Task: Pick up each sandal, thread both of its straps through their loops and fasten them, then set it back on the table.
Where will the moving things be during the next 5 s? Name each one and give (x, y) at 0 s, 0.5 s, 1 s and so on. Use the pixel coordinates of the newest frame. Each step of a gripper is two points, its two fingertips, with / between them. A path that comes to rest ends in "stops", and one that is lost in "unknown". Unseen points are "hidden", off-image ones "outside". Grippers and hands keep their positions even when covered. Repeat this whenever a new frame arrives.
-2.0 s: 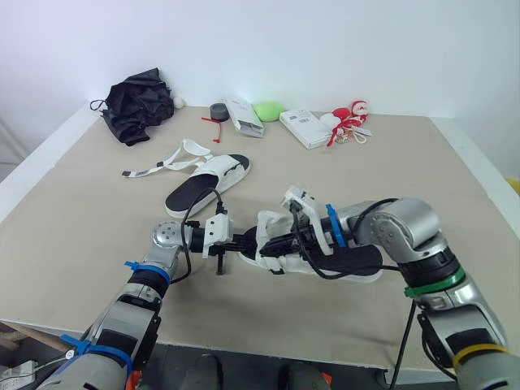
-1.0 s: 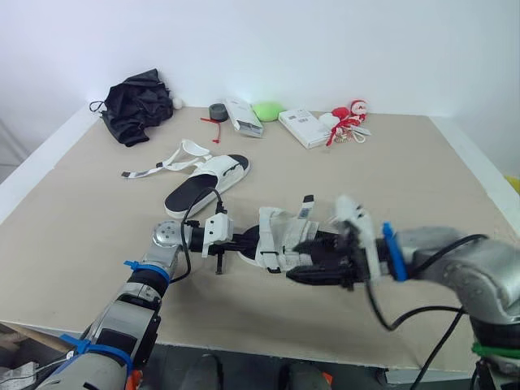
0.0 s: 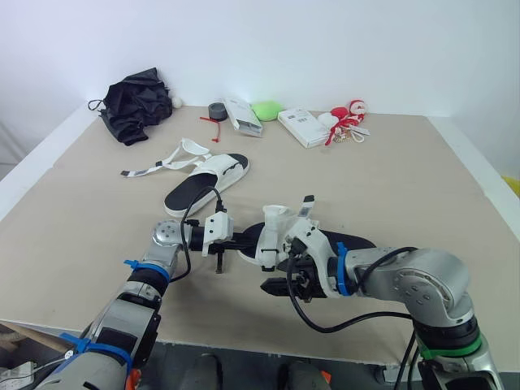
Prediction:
white and black sandal: (307, 245) (307, 243) (307, 243) (308, 245) (309, 245) (309, 245) (310, 246) (313, 247) (313, 241) (312, 235) (364, 215)
white and black sandal: (203, 178) (203, 178) (203, 178) (203, 178) (203, 178) (203, 178) (204, 177) (205, 172) (203, 169) (201, 166) (199, 165)
left gripper: (256, 241)/(254, 246) (256, 241)/(254, 246) (256, 240)/(254, 246) (257, 240)/(255, 245) (258, 239)/(257, 245) (259, 239)/(257, 245) (260, 240)/(259, 245) (261, 239)/(259, 244) (243, 235)/(242, 239) (226, 231)/(225, 234) (226, 218)/(225, 221)
right gripper: (260, 286)/(276, 266) (253, 284)/(264, 267) (258, 267)/(261, 266) (249, 253)/(252, 252) (254, 220)/(257, 222) (258, 213)/(261, 216) (283, 201)/(287, 198) (316, 234)/(328, 214) (306, 240)/(322, 221) (296, 245)/(315, 229) (339, 216)/(356, 204)

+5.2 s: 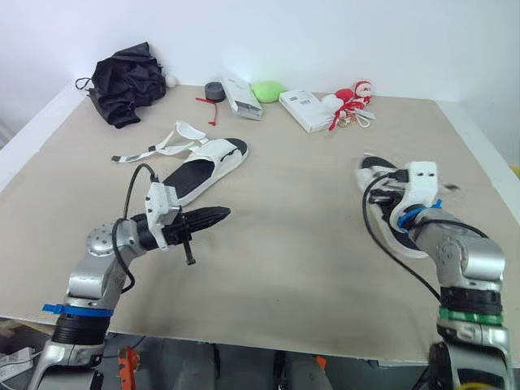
white and black sandal: (398, 204) (405, 202) (396, 195) (401, 196) (399, 195) (401, 196) (401, 196) (396, 195) (377, 194) (379, 194) (386, 195)
white and black sandal: (198, 165) (200, 165) (193, 167) (197, 165) (196, 165) (206, 161) (212, 158) (209, 158) (195, 164) (197, 162) (202, 158)
left gripper: (230, 210)/(230, 213) (252, 203)/(253, 206) (232, 181)/(232, 184) (215, 176)/(215, 179) (209, 179)/(207, 179) (222, 177)/(203, 169) (232, 175)/(201, 163) (232, 175)/(201, 163) (211, 189)/(181, 175) (214, 177)/(186, 165) (226, 167)/(198, 157)
right gripper: (370, 195)/(385, 185) (363, 189)/(392, 179) (362, 230)/(387, 216) (316, 221)/(340, 202) (310, 217)/(334, 198) (305, 216)/(329, 197) (302, 216)/(327, 197) (303, 216)/(328, 199) (299, 214)/(324, 197) (296, 212)/(320, 194) (295, 210)/(318, 193)

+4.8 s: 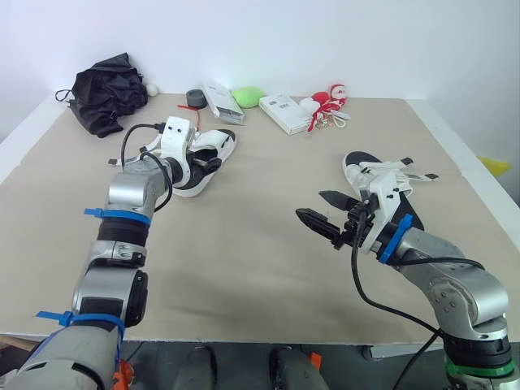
white and black sandal: (201, 158) (204, 157) (204, 157) (207, 159) (221, 171) (236, 183) (227, 236) (240, 229) (246, 232) (252, 234) (252, 232)
left gripper: (221, 161)/(195, 152) (234, 171)/(204, 162) (240, 165)/(214, 160) (227, 163)/(221, 165) (231, 180)/(227, 183) (236, 197)/(234, 202) (214, 247)/(212, 251) (233, 249)/(231, 253) (238, 251)/(235, 255) (242, 253)/(240, 258) (243, 253)/(240, 257)
right gripper: (295, 210)/(318, 193) (295, 210)/(319, 192) (296, 210)/(319, 192) (296, 210)/(319, 192) (296, 212)/(319, 194) (297, 214)/(319, 197) (298, 215)/(316, 194) (314, 237)/(318, 234) (303, 239)/(306, 240) (292, 241)/(294, 245) (288, 236)/(290, 241)

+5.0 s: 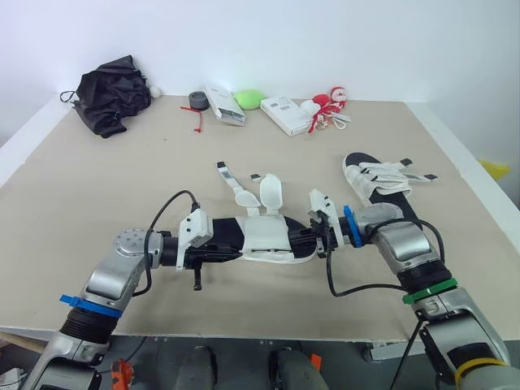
left gripper: (243, 253)/(240, 257) (243, 262)/(234, 247) (236, 219)/(225, 221) (229, 177)/(216, 195) (235, 177)/(227, 187) (242, 186)/(236, 196) (250, 202)/(244, 217) (258, 217)/(252, 237) (239, 254)/(231, 244) (233, 295)/(229, 266) (248, 295)/(242, 278)

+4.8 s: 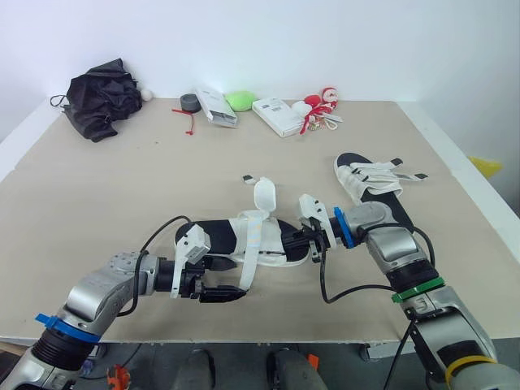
left gripper: (246, 292)/(237, 265) (250, 300)/(249, 297) (264, 254)/(263, 252) (253, 226)/(251, 227) (260, 232)/(258, 233) (254, 227)/(252, 230) (257, 229)/(255, 233) (262, 241)/(260, 244) (260, 251)/(258, 254) (267, 262)/(265, 262) (273, 231)/(269, 231)

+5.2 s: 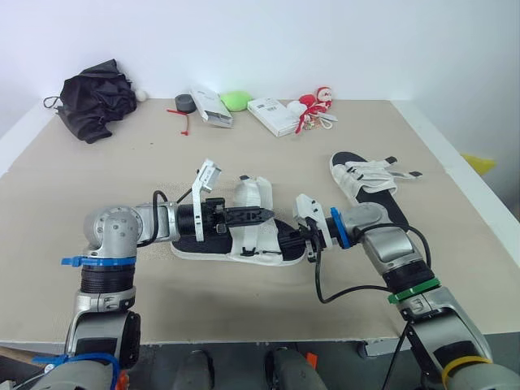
left gripper: (275, 214)/(271, 215) (264, 217)/(261, 219) (266, 240)/(263, 241) (265, 250)/(262, 250) (263, 261)/(260, 259) (212, 275)/(206, 241) (240, 308)/(234, 270) (249, 298)/(244, 282) (244, 316)/(242, 312) (246, 283)/(244, 283) (252, 236)/(248, 239)

